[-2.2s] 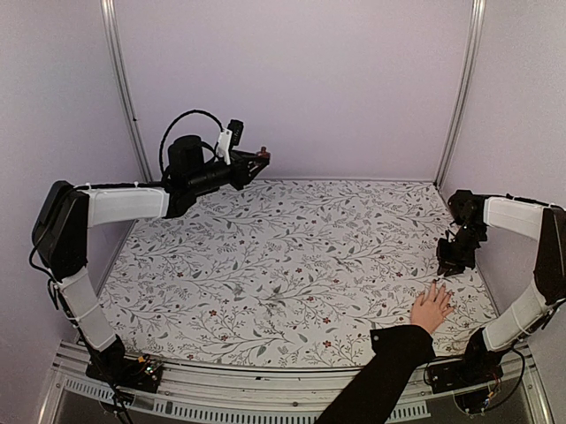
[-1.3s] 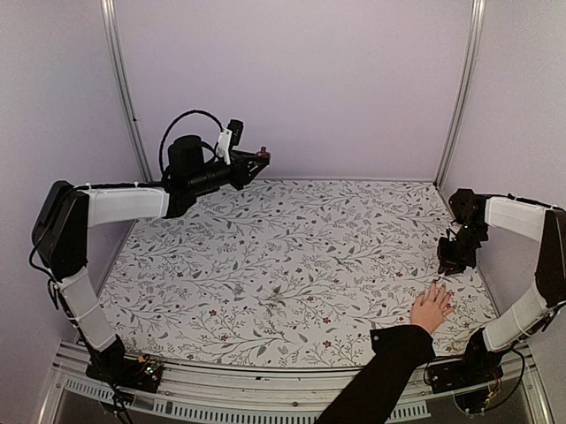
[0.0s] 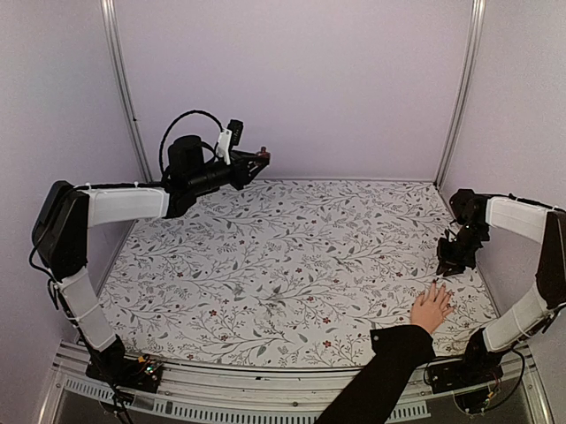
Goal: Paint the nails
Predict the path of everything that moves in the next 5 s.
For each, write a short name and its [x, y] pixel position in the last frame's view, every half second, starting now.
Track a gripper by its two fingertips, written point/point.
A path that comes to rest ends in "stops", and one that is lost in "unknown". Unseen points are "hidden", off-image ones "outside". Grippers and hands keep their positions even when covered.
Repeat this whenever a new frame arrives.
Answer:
robot's right gripper: [440, 272]/[444, 273] [441, 273]/[445, 274] [443, 273]/[447, 274] [446, 263]/[450, 264] [443, 264]/[447, 265] [441, 269]/[445, 270] [440, 272]/[444, 273] [440, 271]/[444, 273] [439, 271]/[443, 272] [438, 268]/[442, 269] [439, 261]/[443, 262]

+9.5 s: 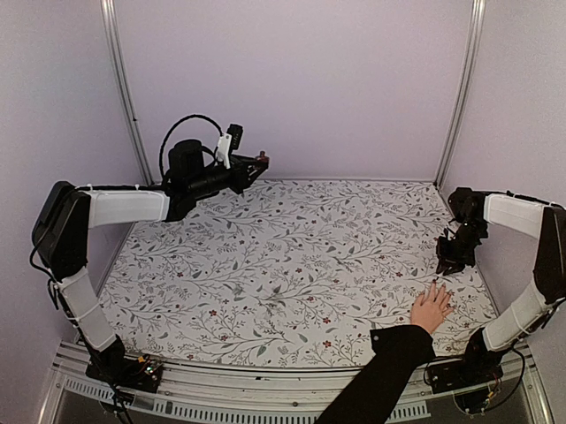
nail polish brush with white cap: [440, 274] [440, 276] [439, 273] [439, 263] [438, 245] [441, 264] [442, 270] [440, 271] [439, 273] [439, 275] [439, 267]
robot's right gripper: [440, 271]/[444, 272] [440, 275]/[444, 276] [440, 270]/[444, 271] [439, 261]/[443, 262] [438, 239]/[442, 241] [442, 264]/[446, 265] [443, 268]/[446, 269] [441, 269]/[445, 270] [440, 271]/[444, 272] [440, 272]/[443, 273] [440, 265]/[444, 266]

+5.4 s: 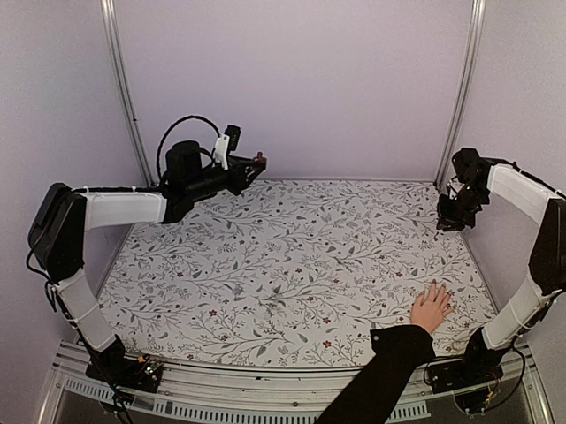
red nail polish bottle: [259, 160] [260, 157] [278, 199] [290, 262] [297, 286] [300, 290] [304, 292] [307, 293] stops
nail polish brush with white cap: [440, 231] [425, 183] [370, 167] [341, 211] [329, 253] [321, 274] [322, 268] [323, 270] [323, 277] stops
robot's left gripper: [259, 164]/[263, 166] [260, 161]/[265, 163] [278, 197]/[281, 203] [294, 269]/[295, 277] [302, 285]/[303, 295] [304, 289]/[305, 299] [309, 289]/[310, 298] [310, 292]/[312, 301] stops
robot's right gripper: [440, 227]/[444, 228] [426, 180]/[430, 181] [377, 164]/[379, 164] [343, 212]/[344, 209] [330, 269]/[329, 264] [324, 273]/[323, 267] [324, 271]/[324, 265] [325, 275]/[325, 269] [326, 283]/[326, 277] stops

